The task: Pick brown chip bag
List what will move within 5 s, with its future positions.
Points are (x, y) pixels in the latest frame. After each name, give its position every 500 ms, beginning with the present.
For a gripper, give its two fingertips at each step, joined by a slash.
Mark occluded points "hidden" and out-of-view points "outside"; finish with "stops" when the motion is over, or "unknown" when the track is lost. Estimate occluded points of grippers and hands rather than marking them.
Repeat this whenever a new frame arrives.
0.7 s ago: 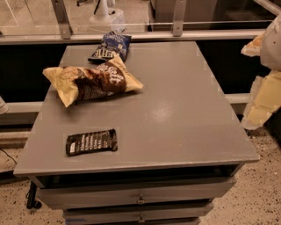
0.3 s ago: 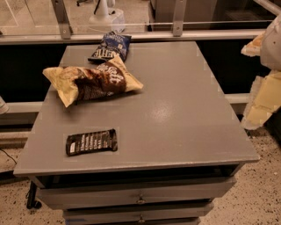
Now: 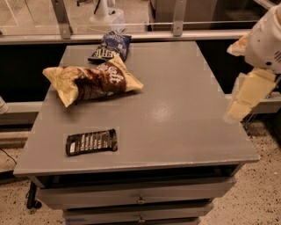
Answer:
brown chip bag: (92, 82) (92, 82) (92, 82) (92, 82) (92, 82) (92, 82) (92, 82) (92, 81) (93, 79) (97, 77) (107, 68)
robot gripper with yellow fingers: (230, 121)/(228, 110) (189, 100)/(188, 91) (154, 86)/(154, 80) (124, 81)/(125, 75) (102, 87)/(104, 79) (87, 93)/(89, 84) (79, 97)/(83, 86) (76, 95)/(81, 83) (79, 86)/(83, 78) (86, 77)/(89, 70) (98, 65)/(101, 58)

